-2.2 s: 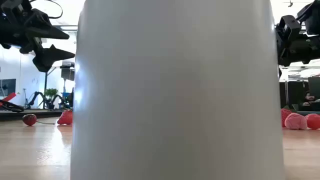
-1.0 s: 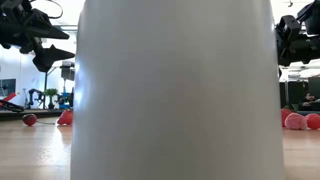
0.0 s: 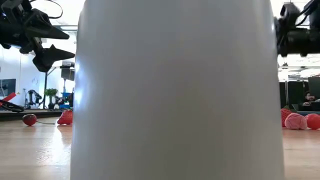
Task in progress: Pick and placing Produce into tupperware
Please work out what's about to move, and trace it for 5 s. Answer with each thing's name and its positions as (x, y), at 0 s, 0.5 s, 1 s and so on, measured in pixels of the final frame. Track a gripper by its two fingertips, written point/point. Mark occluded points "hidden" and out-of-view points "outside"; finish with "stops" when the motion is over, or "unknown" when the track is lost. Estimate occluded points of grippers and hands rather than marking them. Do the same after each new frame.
left gripper: (70, 37)/(75, 55) (70, 37)/(75, 55) (70, 37)/(75, 55) (70, 37)/(75, 55) (70, 37)/(75, 55) (70, 37)/(75, 55) (70, 37)/(75, 55) (70, 37)/(75, 55) (70, 36)/(75, 55) (70, 34)/(76, 53) (73, 25)/(76, 44)
right gripper: (240, 46)/(249, 57) (233, 50)/(247, 60) (239, 64)/(266, 68) (244, 81)/(279, 81) (240, 105)/(273, 107) (238, 116)/(267, 118) outside outside outside outside outside

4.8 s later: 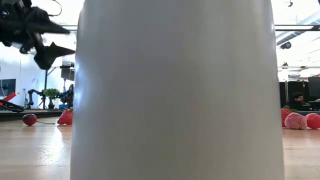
left gripper: (70, 33)/(76, 51) (76, 15)/(77, 32) (81, 1)/(78, 17) outside outside outside outside outside outside outside outside

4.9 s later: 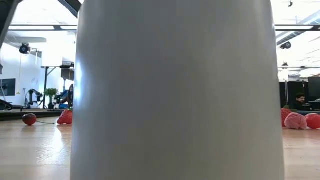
left gripper: outside outside outside outside outside outside outside outside (119, 73)/(106, 80) (114, 90)/(99, 94) (109, 107)/(91, 107)

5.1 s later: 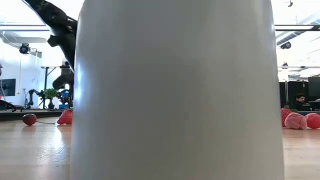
left gripper: (107, 110)/(90, 110) (124, 115)/(108, 115) (122, 119)/(111, 118) (120, 119)/(113, 118) outside outside outside outside outside outside outside
right gripper: outside outside outside outside outside outside outside (225, 67)/(253, 69) (238, 98)/(267, 98) (233, 111)/(260, 112) (230, 116)/(253, 117)

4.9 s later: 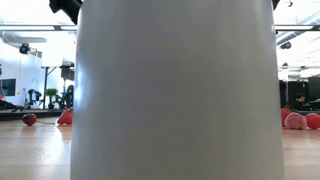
left gripper: outside outside outside outside outside (127, 73)/(113, 78) (120, 84)/(104, 90) (125, 96)/(109, 98) outside outside outside

